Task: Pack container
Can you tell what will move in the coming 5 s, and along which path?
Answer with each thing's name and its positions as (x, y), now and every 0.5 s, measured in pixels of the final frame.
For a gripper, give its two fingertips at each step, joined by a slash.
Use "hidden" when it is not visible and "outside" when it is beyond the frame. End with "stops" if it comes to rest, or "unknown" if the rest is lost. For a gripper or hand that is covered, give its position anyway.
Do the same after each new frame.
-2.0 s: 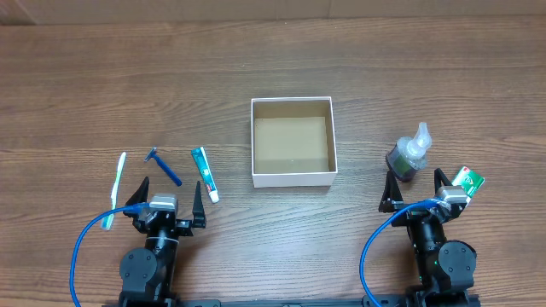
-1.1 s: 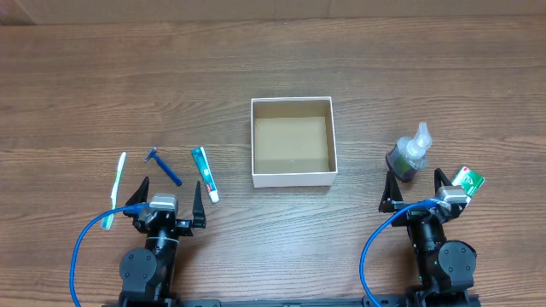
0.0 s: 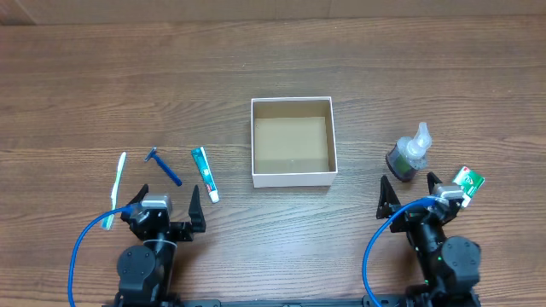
clear soap pump bottle: (409, 155) (409, 155) (409, 155) (409, 155) (409, 155) (409, 155) (409, 155) (412, 141) (321, 121) (283, 138) (276, 122)
robot's left gripper: (150, 185)/(196, 186) (133, 188)/(185, 186) (148, 185)/(196, 182) (152, 182)/(200, 179) stops
robot's right gripper: (383, 177)/(426, 175) (389, 139)/(437, 141) (430, 118)/(480, 131) (401, 132)/(445, 139) (395, 140)/(438, 145) (405, 142)/(428, 145) (410, 143)/(422, 145) (415, 128)/(427, 130) (321, 101)/(334, 98) (276, 98)/(281, 97) (271, 85)/(277, 84)

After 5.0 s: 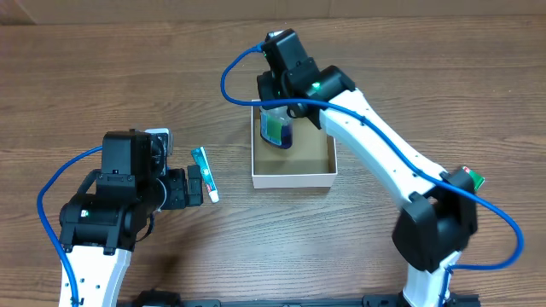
clear soap pump bottle: (276, 122) (288, 118) (291, 119) stops
green soap packet: (463, 187) (463, 187) (463, 187) (463, 187) (463, 187) (463, 187) (462, 187) (455, 185) (429, 176) (351, 154) (316, 145)
robot's right gripper: (271, 85)/(277, 84) (278, 82)/(295, 79) (280, 96)/(303, 92) (388, 67)/(422, 83) (453, 144)/(478, 177) (464, 169)/(486, 206) (453, 170)/(475, 203) (457, 178)/(465, 191) (435, 152)/(447, 163) (313, 128)/(329, 123) (302, 136)/(325, 129)

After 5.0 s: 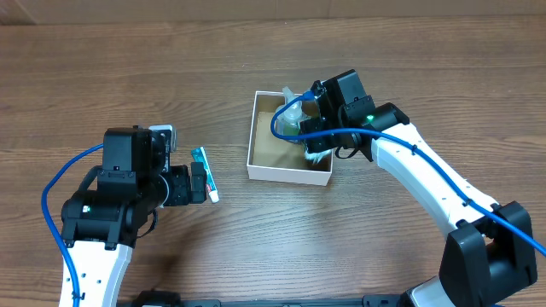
white cardboard box: (291, 138) (291, 138) (295, 138) (300, 138) stops
green soap packet: (316, 145) (305, 155) (309, 154) (313, 153) stops
robot's left gripper: (158, 178)/(205, 175) (159, 171)/(205, 168) (199, 159)/(199, 159) (248, 159)/(248, 159) (241, 167)/(246, 167) (174, 172)/(214, 157) (195, 186)/(228, 172) (197, 188)/(226, 173) (207, 183)/(217, 179) (213, 175)/(213, 175) (298, 135)/(298, 135)
robot's right gripper: (302, 136)/(325, 129) (365, 99)/(399, 102) (453, 105)/(488, 127) (449, 107)/(485, 128) (449, 107)/(484, 128) (434, 111)/(470, 132) stops

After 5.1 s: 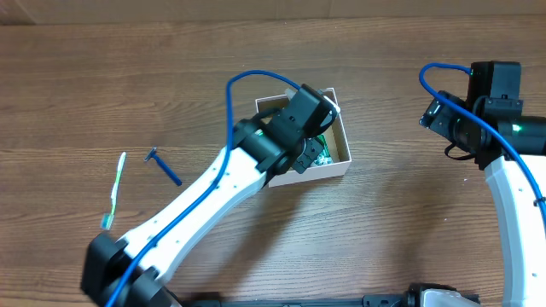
robot's left gripper: (299, 138)/(300, 138) (281, 137)/(294, 148) (164, 112)/(210, 107) (154, 118)/(203, 107) (154, 119)/(203, 108) (154, 120)/(203, 109) (154, 120)/(203, 109) (152, 122)/(204, 111) (148, 132)/(198, 117) (152, 181)/(185, 156) (157, 179)/(188, 156)
robot's right gripper: (431, 113)/(467, 133) (429, 115)/(456, 130) (395, 137)/(395, 137) (355, 157)/(356, 157) (348, 160)/(351, 160) (350, 153)/(350, 153) (352, 161)/(352, 161) (343, 161)/(344, 161) (401, 118)/(443, 133) (409, 108)/(451, 125) (406, 111)/(448, 128)

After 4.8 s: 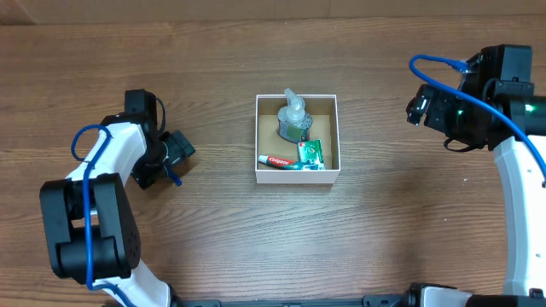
blue razor: (164, 166) (168, 165) (186, 125) hidden hidden (286, 166) stops
green and white toothbrush: hidden hidden hidden (114, 191) (114, 191) (114, 191) (114, 191) (116, 187) (145, 167) (210, 119) (291, 128)
robot's left gripper: (155, 179)/(186, 155) (173, 169)/(174, 169) (191, 127)/(191, 127) (283, 131)/(283, 131) (267, 136)/(290, 149) (148, 134)/(184, 126) (94, 202)/(126, 176) (111, 194)/(137, 178) (125, 186)/(125, 186) (207, 122)/(207, 122) (293, 140)/(293, 140)

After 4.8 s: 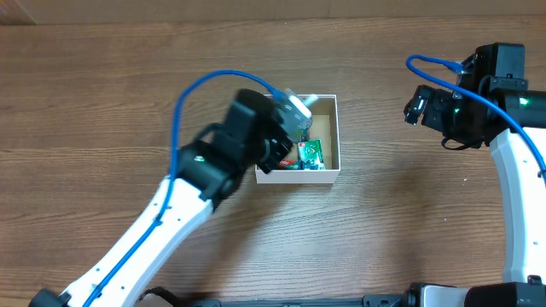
green and white toothbrush: (290, 124) (292, 134) (294, 144) (295, 148) stops
robot's left gripper: (280, 128)/(280, 128) (293, 130)/(299, 140) (216, 98)/(255, 112) (142, 106)/(190, 98) (115, 166)/(170, 156) (128, 207)/(178, 198) (129, 213)/(179, 204) (129, 213)/(179, 204) (129, 213)/(179, 204) (129, 213)/(179, 204) (143, 199)/(190, 196)
robot's right gripper: (406, 111)/(448, 128) (405, 112)/(446, 128) (402, 109)/(443, 125) (368, 80)/(413, 83) (401, 121)/(452, 126) (391, 188)/(437, 194) (399, 187)/(444, 194) (399, 168)/(444, 168) (390, 172)/(434, 171) stops

